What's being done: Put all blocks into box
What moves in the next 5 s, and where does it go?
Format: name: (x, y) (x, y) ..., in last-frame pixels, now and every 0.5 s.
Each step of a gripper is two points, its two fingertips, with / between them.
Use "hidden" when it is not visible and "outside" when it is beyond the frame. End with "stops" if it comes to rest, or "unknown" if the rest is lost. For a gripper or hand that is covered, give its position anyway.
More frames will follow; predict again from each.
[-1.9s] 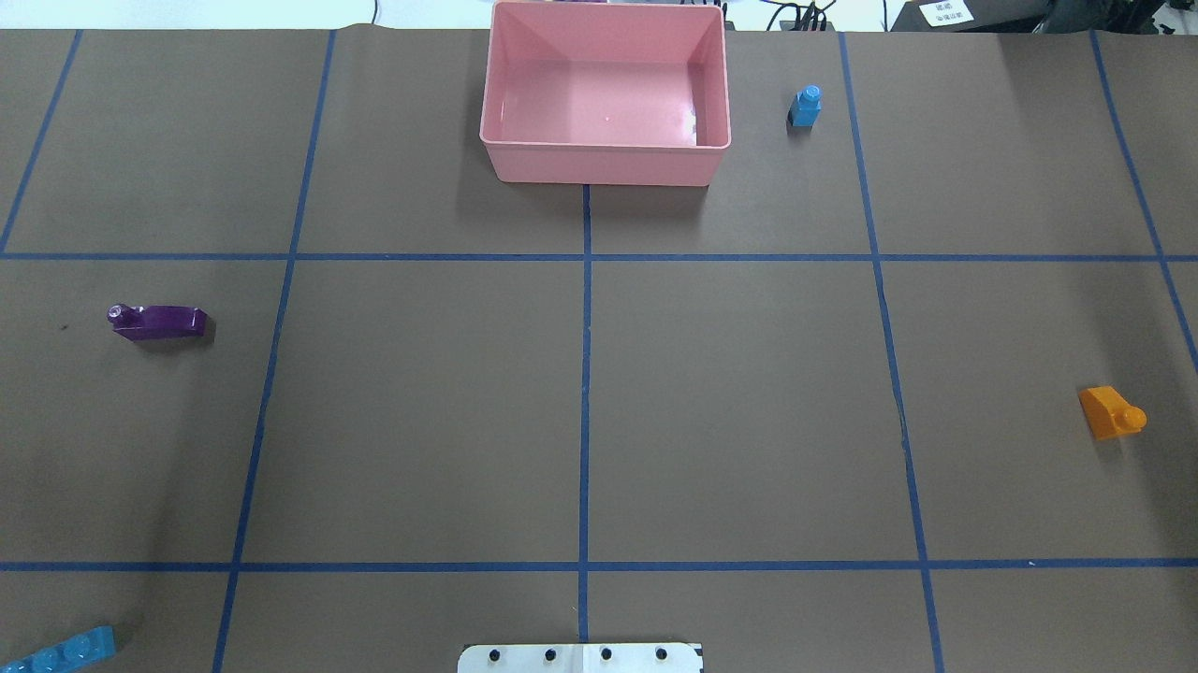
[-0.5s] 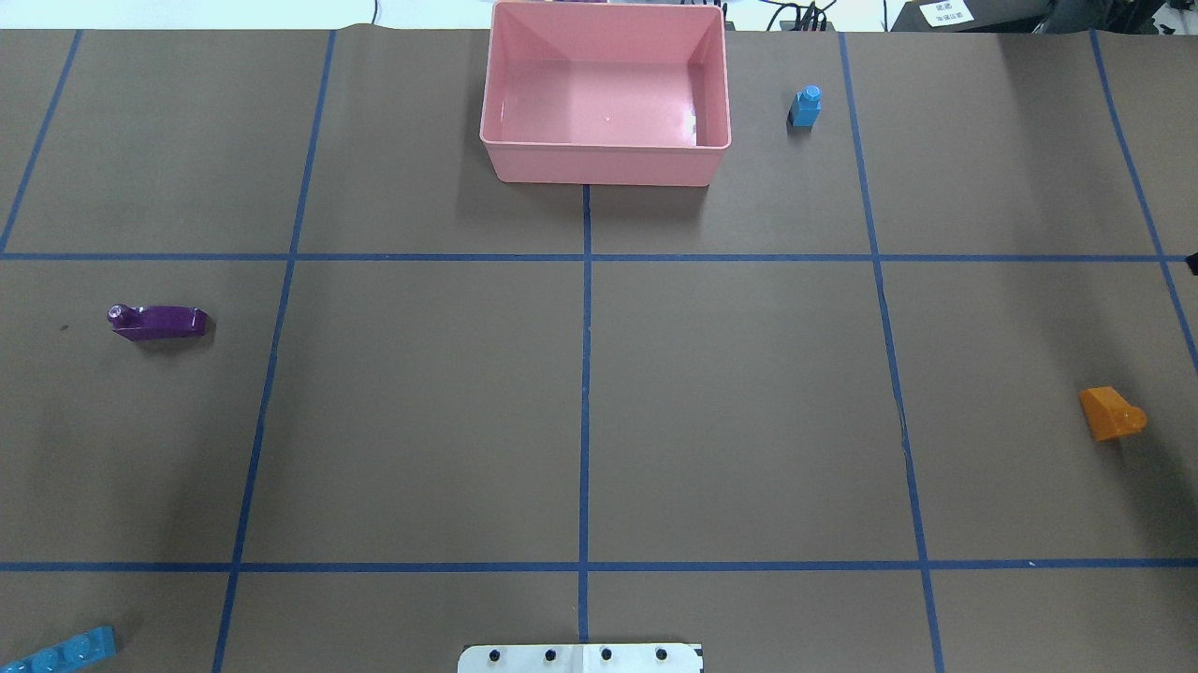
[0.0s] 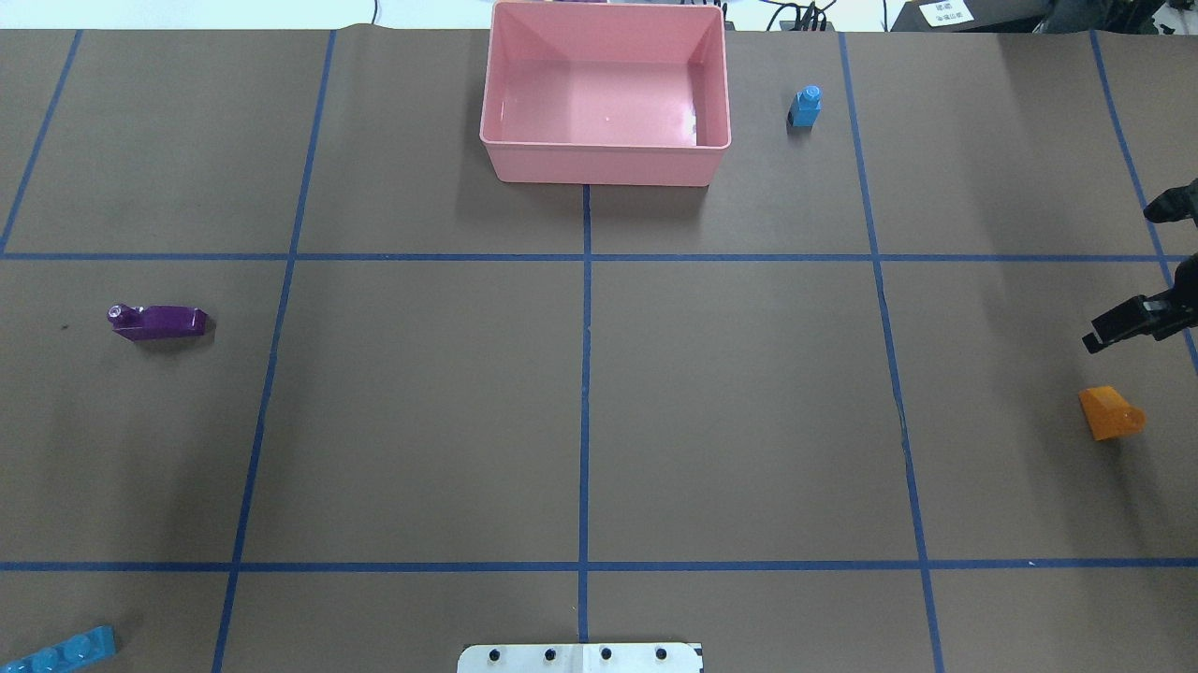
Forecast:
orange block: (1112, 413) (1112, 413) (1112, 413) (1116, 412) (1154, 362) (1142, 284) (1069, 201) (977, 137) (856, 84) (807, 56) (764, 53)
robot's left gripper: outside outside outside outside outside outside (29, 238)/(71, 286) (94, 260)/(127, 315) (131, 282)/(157, 338) (149, 282)/(174, 335) (144, 288)/(168, 341)
robot's right gripper: (1084, 340)/(1146, 328) (1085, 404)/(1145, 391) (1087, 418)/(1145, 406) (1106, 418)/(1128, 413) (1153, 374)/(1177, 370) (1123, 299)/(1146, 295) (1046, 209)/(1069, 204) (931, 134)/(954, 134) (831, 90)/(856, 93) (783, 60)/(809, 64) (738, 62)/(764, 66)

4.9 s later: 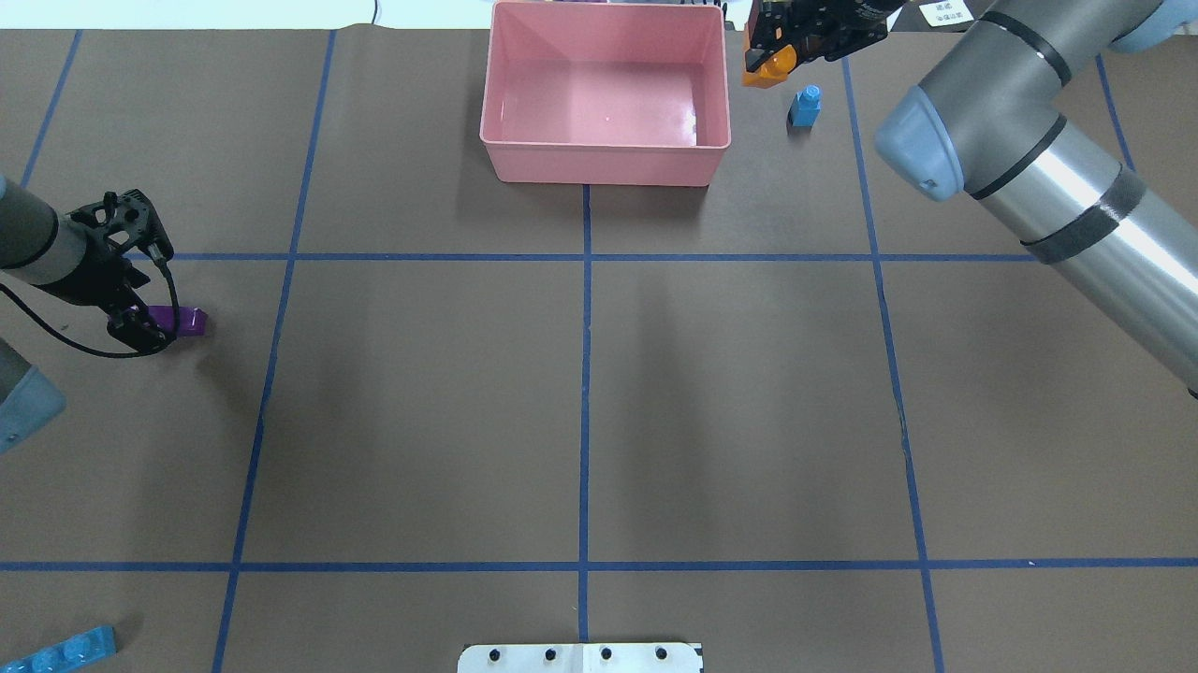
orange block: (769, 54) (745, 47) (721, 40) (692, 27) (657, 15) (625, 57) (595, 128) stops
purple block: (159, 322) (160, 322) (161, 322) (162, 322) (166, 321) (174, 296) (213, 225) (317, 124) (439, 36) (481, 33) (512, 41)
robot's left gripper: (146, 286)/(170, 339) (140, 291)/(163, 340) (147, 313)/(157, 332) (154, 320)/(164, 339) (155, 319)/(167, 338) (158, 299)/(170, 318) (207, 227)/(224, 240) (323, 124)/(346, 130) (438, 32)/(463, 34) (492, 27)/(517, 31) (513, 38)/(538, 43)
robot's right gripper: (744, 61)/(771, 65) (708, 51)/(734, 56) (695, 48)/(722, 52) (670, 28)/(698, 32) (624, 21)/(649, 22) (610, 56)/(642, 56) (632, 30)/(701, 32) (771, 35)/(838, 21) (848, 67)/(911, 45) (832, 63)/(895, 54) (783, 80)/(844, 76)

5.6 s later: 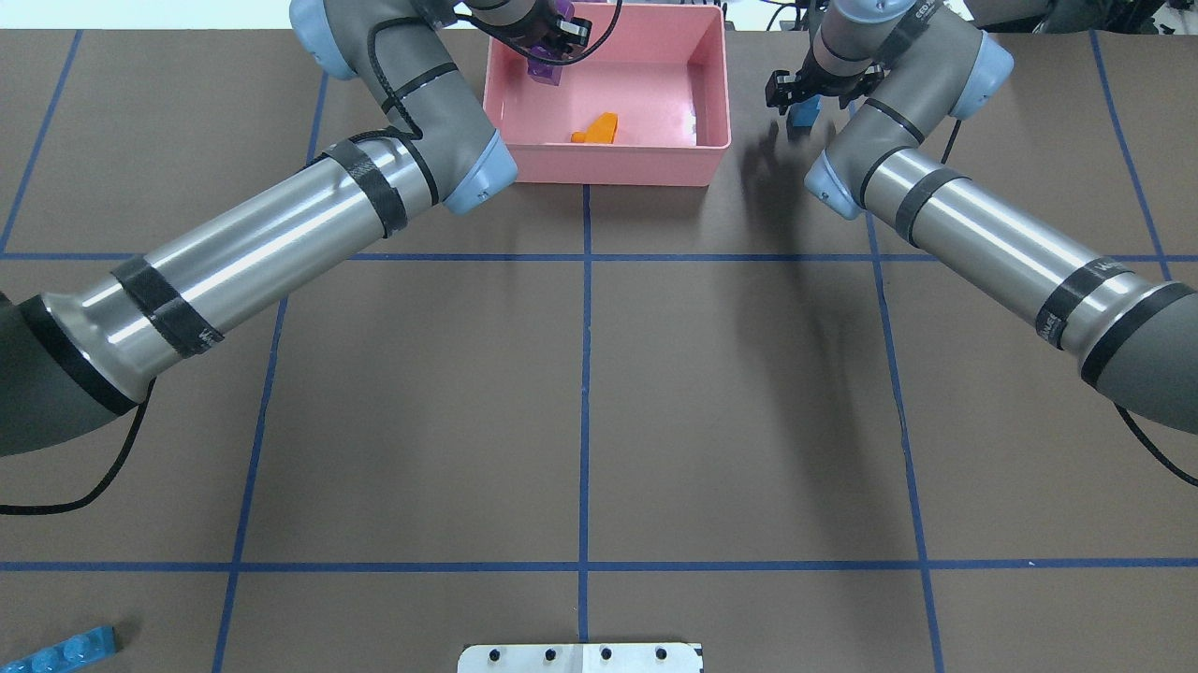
purple block: (548, 50) (552, 95) (550, 123) stops
small blue block: (805, 107) (806, 99) (807, 69) (777, 11) (703, 10) (652, 31) (651, 87) (655, 116) stops
robot's left gripper: (536, 48)/(561, 54) (543, 55)/(567, 61) (534, 51)/(594, 57) (516, 40)/(584, 43) (410, 49)/(477, 58) (252, 130)/(316, 141) (134, 243)/(200, 262) (103, 393)/(167, 425) (76, 524)/(132, 569) (42, 593)/(93, 647) (27, 631)/outside
robot's right gripper: (779, 106)/(837, 100) (789, 107)/(817, 104) (791, 70)/(813, 69) outside outside (633, 16)/(658, 15) (619, 27)/(676, 24) (649, 49)/(714, 49) (755, 66)/(820, 74) (905, 99)/(968, 112) (999, 149)/(1063, 162)

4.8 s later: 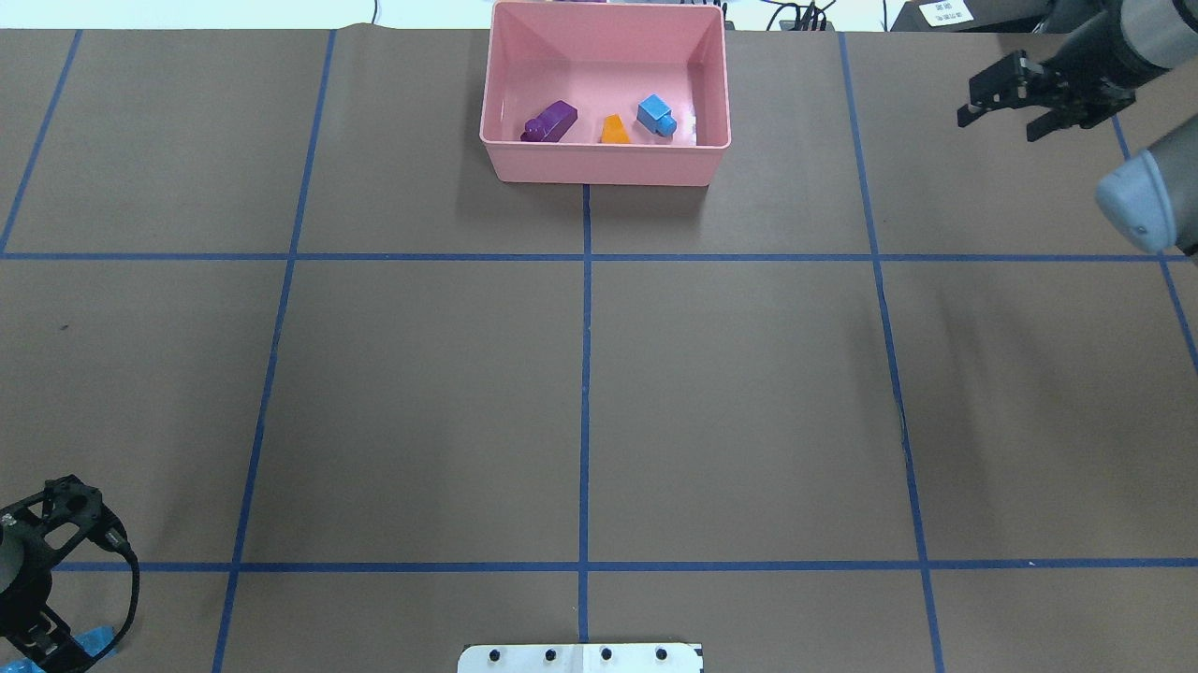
long blue block: (58, 654) (58, 654) (58, 654) (59, 655) (67, 654) (83, 632) (117, 532) (165, 370) (210, 218) (235, 142) (257, 77)
robot's left gripper: (31, 615)/(80, 670) (23, 641)/outside (23, 642)/outside (30, 646)/outside (58, 662)/outside (63, 652)/outside (108, 548)/(128, 564) (150, 354)/(172, 361) (218, 197)/(243, 196) (234, 106)/(260, 102) (246, 74)/(273, 69)
robot's right gripper: (971, 127)/(1035, 140) (1024, 167)/(1089, 179) (1081, 207)/(1147, 216) (1104, 220)/(1171, 228) (1127, 230)/(1193, 236) (1172, 259)/outside outside outside outside outside outside

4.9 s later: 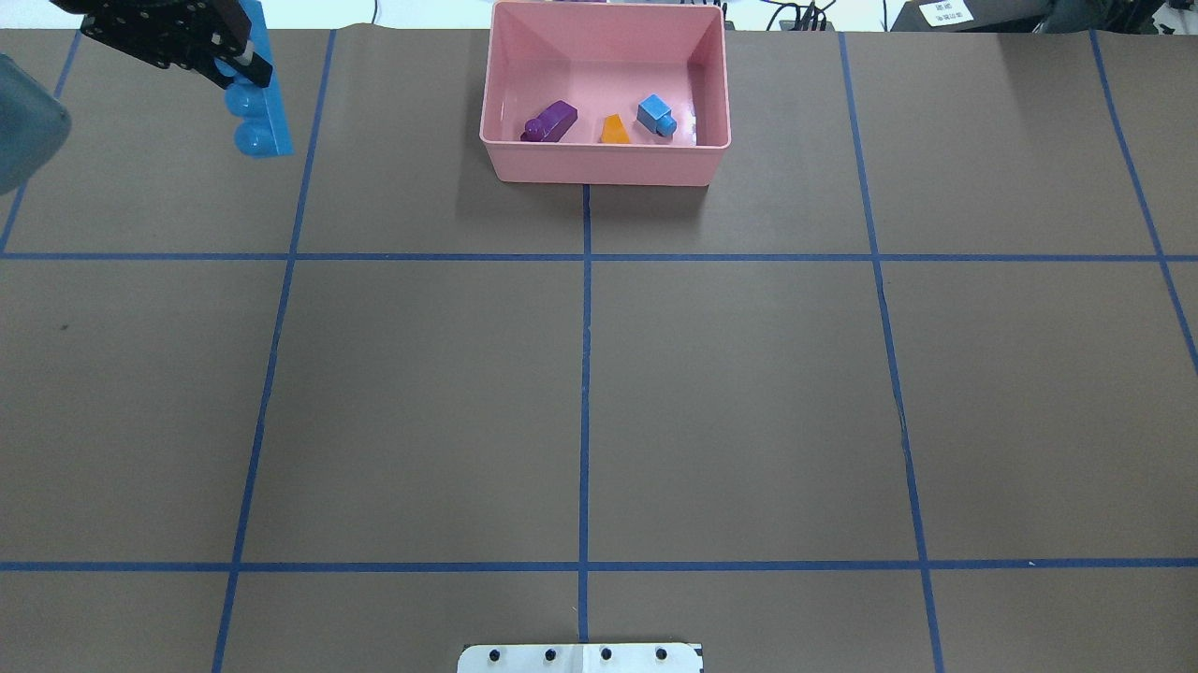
long blue block: (255, 82) (280, 54) (370, 27) (463, 29) (534, 45) (569, 73) (589, 113) stops
green block: hidden hidden hidden hidden hidden hidden hidden hidden (1067, 123) (866, 78) (743, 60)
robot's left gripper: (243, 78)/(270, 74) (255, 56)/(282, 52) (338, 4)/outside (456, 19)/(485, 12) outside (547, 8)/(572, 1) (548, 44)/(603, 26) (510, 35)/(581, 10) (400, 16)/outside (222, 54)/(306, 60) (79, 121)/(166, 143)
robot's right gripper: outside outside outside outside outside outside outside outside (1054, 117)/(1082, 109) (813, 45)/(840, 41) (706, 35)/(732, 33)

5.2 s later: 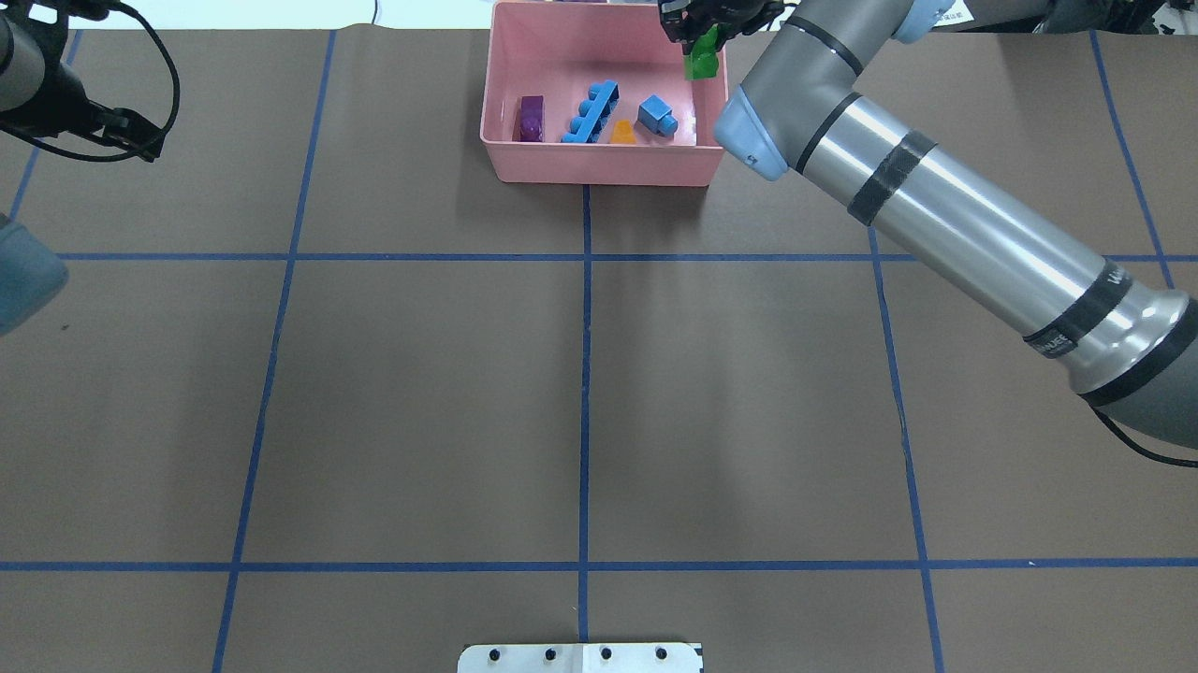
small blue block: (655, 116) (655, 116) (648, 93) stops
green block: (702, 54) (673, 111) (670, 136) stops
robot's left gripper: (61, 130)/(149, 153) (37, 140)/(127, 163) (32, 146)/(122, 169) outside/(86, 197) outside outside outside outside outside stops
robot's right gripper: (686, 43)/(711, 41) (648, 64)/(705, 57) (704, 91)/(771, 80) (899, 45)/(969, 38) (1138, 128)/outside outside outside outside outside stops

